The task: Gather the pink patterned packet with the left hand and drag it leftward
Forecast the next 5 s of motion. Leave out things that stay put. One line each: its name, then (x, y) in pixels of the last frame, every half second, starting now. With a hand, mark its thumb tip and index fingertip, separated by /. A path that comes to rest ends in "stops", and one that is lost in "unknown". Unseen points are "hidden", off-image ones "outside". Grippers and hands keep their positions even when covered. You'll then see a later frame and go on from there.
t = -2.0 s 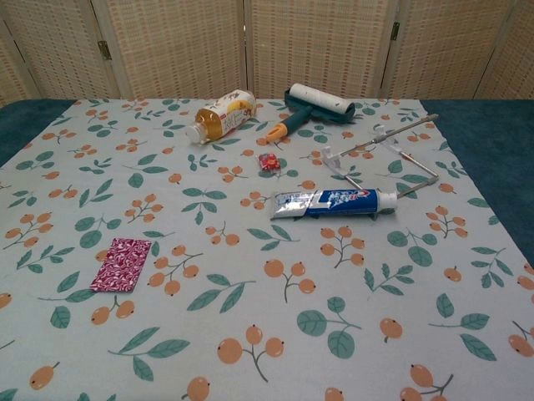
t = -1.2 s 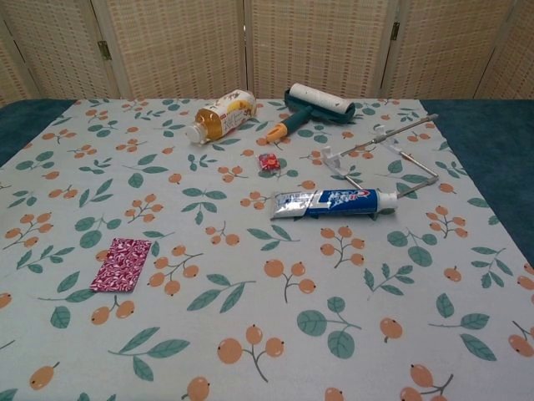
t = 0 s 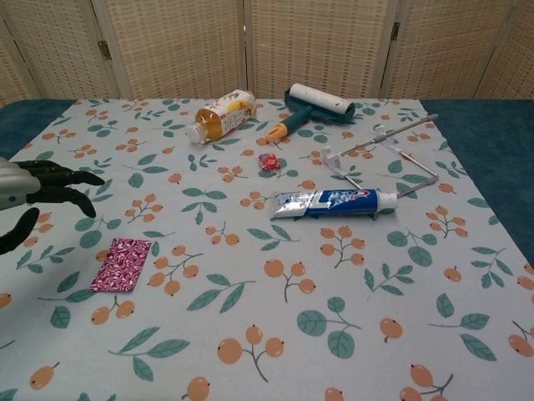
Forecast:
pink patterned packet: (121, 265) (121, 265) (121, 265) (114, 264) (64, 260) (34, 260) stops
pink patterned packet: hidden hidden hidden (118, 265) (106, 264) (102, 263) (102, 263) (93, 262) (73, 260) stops
left robot hand: (36, 210)/(93, 216) (77, 235)/(128, 241) (90, 250)/(135, 255) (83, 255)/(127, 261) (31, 253)/(77, 257) (17, 242)/(65, 249) (62, 251)/(108, 257) (61, 256)/(105, 261) (40, 252)/(88, 253) (52, 254)/(100, 237) (93, 290)/(131, 230)

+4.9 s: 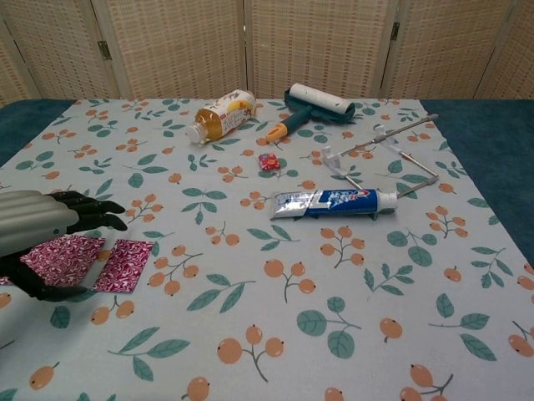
pink patterned packet: (123, 266) (123, 266) (123, 266) (123, 266) (113, 256) (47, 233) (32, 248) (30, 253) (31, 257) stops
left robot hand: (87, 290)/(126, 229) (111, 291)/(143, 232) (110, 296)/(143, 238) (107, 294)/(140, 241) (93, 279)/(128, 231) (26, 256)/(66, 205) (12, 272)/(53, 219) (9, 279)/(51, 225) (8, 284)/(50, 230) (13, 285)/(58, 227) (37, 285)/(86, 221)

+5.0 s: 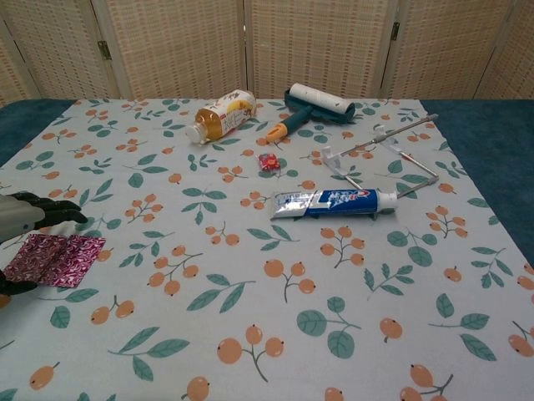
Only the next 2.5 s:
pink patterned packet: (73, 261) (73, 261) (73, 261) (77, 263) (60, 253) (38, 258)
left robot hand: (37, 285)/(86, 221) (53, 291)/(99, 235) (56, 289)/(98, 239) (56, 288)/(100, 238) (36, 278)/(80, 225) (9, 279)/(55, 225)

